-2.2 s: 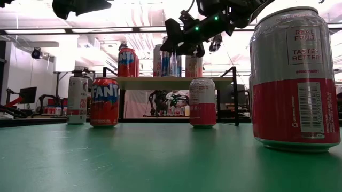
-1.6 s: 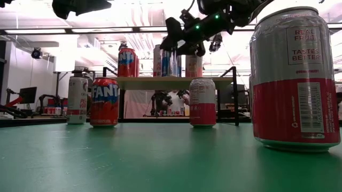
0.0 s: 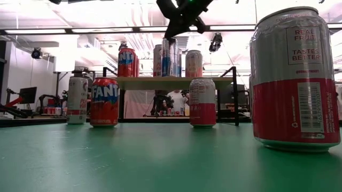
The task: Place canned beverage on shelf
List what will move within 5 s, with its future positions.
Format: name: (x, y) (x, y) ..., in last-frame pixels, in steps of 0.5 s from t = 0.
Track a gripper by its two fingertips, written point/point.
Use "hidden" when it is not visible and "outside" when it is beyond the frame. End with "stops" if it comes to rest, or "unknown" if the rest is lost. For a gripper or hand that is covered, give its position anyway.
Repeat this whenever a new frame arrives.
robot's right gripper: (166, 38)/(166, 38) (174, 41)/(174, 41) (173, 33)/(173, 33) (167, 27)/(167, 27) (165, 40)/(165, 40) (167, 40)/(167, 40) (170, 38)/(170, 38) (171, 27)/(171, 27) (177, 40)/(177, 40) (177, 41)/(177, 41) (175, 52)/(175, 52)

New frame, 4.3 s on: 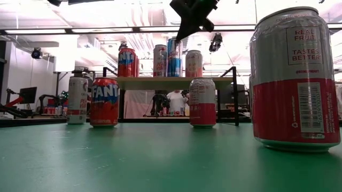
robot's left gripper: outside outside outside outside outside (105, 2)/outside outside outside outside outside outside
robot's right gripper: (177, 41)/(177, 41) (174, 44)/(174, 44) (176, 53)/(176, 53) (174, 52)/(174, 52) (172, 50)/(172, 50) (164, 36)/(164, 36) (158, 11)/(158, 11) outside outside outside outside

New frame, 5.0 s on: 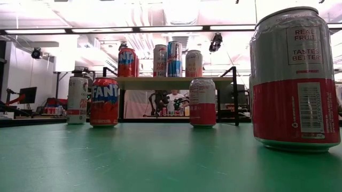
robot's left gripper: outside outside outside outside outside outside (14, 32)/(5, 21) (44, 36)/(43, 28) (54, 31)/(55, 23) (60, 27)/(61, 19) (62, 26)/(63, 19)
robot's right gripper: outside outside outside outside outside (172, 2)/(172, 2) (197, 31)/(197, 31) (205, 36)/(206, 38) (202, 40)/(215, 48) (198, 68)/(214, 71) (195, 86)/(212, 86)

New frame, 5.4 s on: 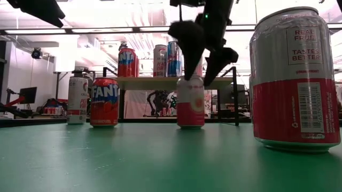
white and pink Spindrift can: (190, 102) (189, 102) (189, 102) (187, 102) (181, 102) (180, 102) (180, 102) (186, 102) (185, 102) (184, 102) (181, 102)
robot's left gripper: (62, 25)/(63, 18) (71, 19)/(73, 5) (84, 16)/(82, 2) (85, 8)/outside outside outside outside outside outside outside outside
robot's right gripper: (190, 78)/(206, 84) (198, 53)/(205, 62) (211, 72)/(213, 77) (197, 74)/(201, 80) (187, 67)/(192, 74) (177, 65)/(184, 72) (177, 65)/(185, 69) (175, 79)/(185, 81) (177, 69)/(186, 71) (180, 77)/(190, 80) (174, 84)/(186, 86)

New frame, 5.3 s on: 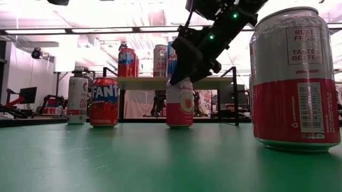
white and pink Spindrift can: (180, 102) (180, 102) (177, 97) (170, 54) (191, 32) (202, 40) (213, 47) (213, 53) (213, 58) stops
robot's right gripper: (175, 88)/(186, 89) (175, 82)/(185, 85) (173, 74)/(182, 77) (167, 31)/(176, 38) (185, 13)/(195, 20) (197, 29)/(206, 33) (207, 33)/(217, 36) (208, 46)/(218, 49) (205, 48)/(216, 51) (204, 40)/(216, 45) (200, 24)/(212, 30)

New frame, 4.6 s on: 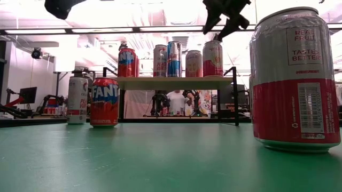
robot's right gripper: (203, 36)/(216, 41) (200, 21)/(211, 28) (200, 4)/(209, 14) (207, 4)/(215, 15) (210, 15)/(218, 25) (213, 25)/(220, 32) (217, 31)/(219, 33) (218, 34)/(218, 34) (218, 38)/(218, 38) (215, 44)/(215, 44) (207, 54)/(207, 54)

